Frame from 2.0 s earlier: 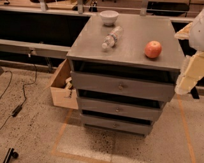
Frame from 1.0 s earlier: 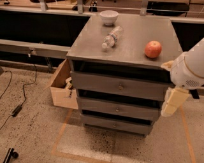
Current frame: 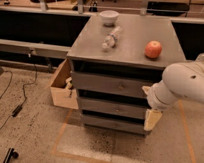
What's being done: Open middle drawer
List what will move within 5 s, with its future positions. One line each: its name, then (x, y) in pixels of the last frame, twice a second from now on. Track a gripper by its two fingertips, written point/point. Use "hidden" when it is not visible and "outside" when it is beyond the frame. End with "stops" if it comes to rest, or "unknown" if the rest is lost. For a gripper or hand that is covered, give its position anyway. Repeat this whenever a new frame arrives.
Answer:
robot gripper: (143, 88)/(147, 129) (141, 95)/(145, 135) (135, 109)/(140, 147) (132, 114)/(136, 149) (131, 111)/(133, 144) (134, 105)/(134, 137) (134, 101)/(134, 131) (135, 101)/(134, 131) (136, 101)/(134, 130) (136, 103)/(134, 127) (136, 104)/(134, 123)

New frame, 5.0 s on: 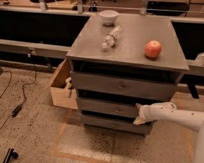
grey drawer with round knob: (119, 107) (119, 108) (119, 108) (119, 108) (119, 108) (119, 108) (119, 108) (119, 108) (119, 108) (118, 109) (118, 112)
robot gripper: (136, 104)/(134, 123) (135, 118)/(134, 126) (133, 124)/(133, 128) (131, 122)/(132, 133) (130, 114)/(132, 141) (132, 106)/(133, 140) (133, 103)/(134, 134) (136, 102)/(136, 130) (137, 103)/(136, 127) (137, 107)/(136, 122) (137, 113)/(136, 120)

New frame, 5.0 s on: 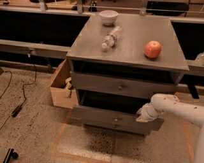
robot gripper: (137, 113)/(136, 120) (137, 115)/(136, 122) (137, 115)/(136, 122) (134, 116)/(134, 122) (133, 118)/(132, 124) (132, 120)/(132, 125) (131, 120)/(131, 125) (130, 120)/(130, 123) (130, 119)/(131, 122) (131, 118)/(132, 121) (132, 118)/(132, 121)

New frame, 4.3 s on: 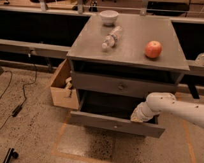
grey drawer with round knob: (117, 115) (117, 115) (117, 115) (117, 115) (117, 116) (117, 117) (117, 118) (117, 120) (117, 121) stops
robot gripper: (131, 118)/(131, 121) (132, 118)/(132, 121) (132, 118)/(133, 121) (133, 119)/(134, 121) (133, 120)/(134, 123) (133, 122)/(134, 124) (133, 125)/(134, 127) (133, 127)/(134, 130) (133, 130)/(134, 132) (133, 132)/(134, 134) (133, 132)/(134, 134)

